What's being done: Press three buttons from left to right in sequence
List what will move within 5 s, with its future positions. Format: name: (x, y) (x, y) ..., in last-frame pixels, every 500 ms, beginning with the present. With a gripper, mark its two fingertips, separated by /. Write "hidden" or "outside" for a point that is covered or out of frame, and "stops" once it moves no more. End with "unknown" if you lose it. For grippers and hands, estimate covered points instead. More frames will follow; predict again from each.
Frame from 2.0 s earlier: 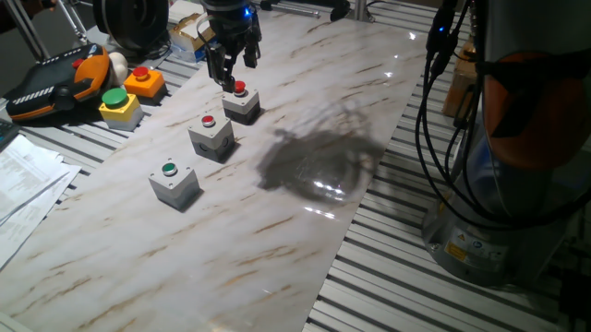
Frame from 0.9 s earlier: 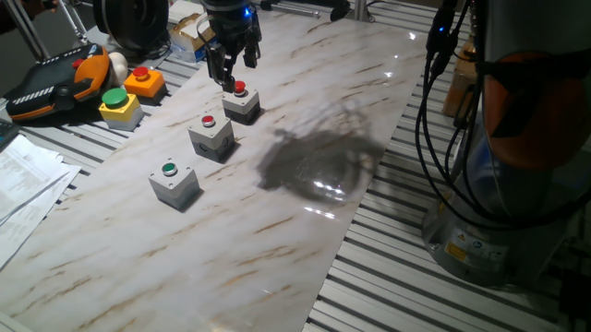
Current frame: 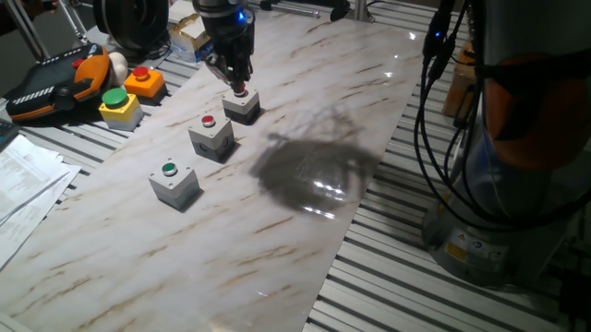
gripper: (236, 86)/(244, 77) (239, 87)/(239, 87) (237, 94)/(237, 94) (236, 94)/(236, 94) (238, 92)/(238, 92) (239, 92)/(239, 92) (239, 92)/(239, 91) (240, 83)/(240, 83) stops

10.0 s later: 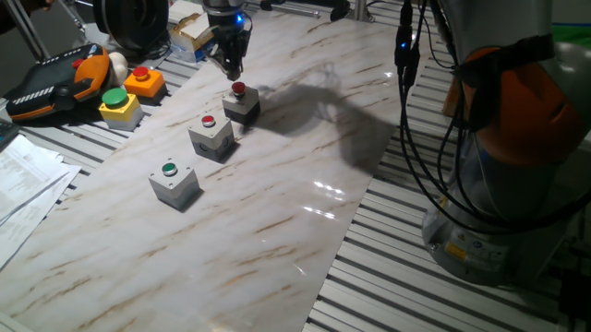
gripper: (232, 76)/(232, 76) (222, 83)/(222, 83) (217, 93)/(217, 93) (214, 101)/(214, 101) (214, 102)/(214, 102) (214, 102)/(214, 102) (209, 105)/(209, 105) (202, 113)/(208, 106) (196, 121)/(205, 110) (193, 124)/(203, 112) (193, 126)/(203, 114)

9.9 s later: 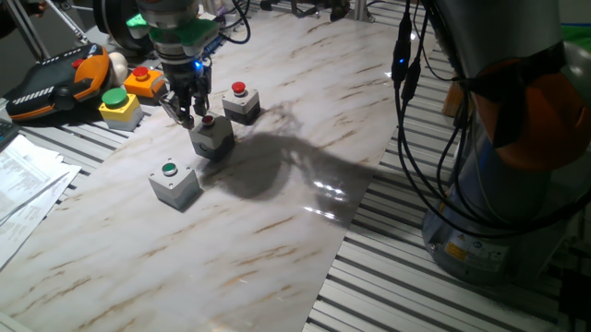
gripper: (188, 123)/(199, 113) (184, 126)/(195, 115) (179, 136)/(191, 124) (175, 143)/(189, 130) (176, 147)/(189, 134) (176, 147)/(189, 133) (177, 147)/(189, 133) (176, 149)/(188, 135) (171, 154)/(182, 139) (169, 160)/(181, 146) (169, 162)/(181, 147)

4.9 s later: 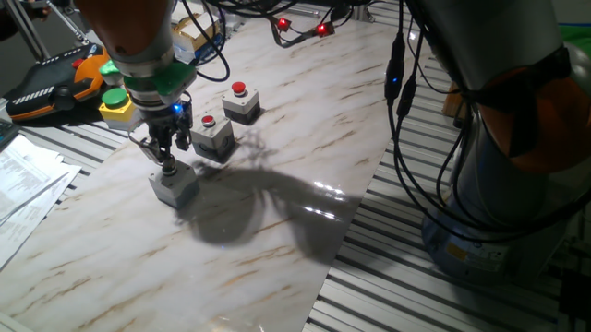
gripper: (169, 161)/(181, 147) (168, 162)/(180, 148) (167, 163)/(179, 149) (167, 163)/(179, 149) (168, 165)/(179, 150) (168, 166)/(180, 152) (168, 165)/(180, 151) (167, 159)/(179, 145) (169, 146)/(180, 133) (177, 127)/(186, 117) (189, 110)/(189, 110)

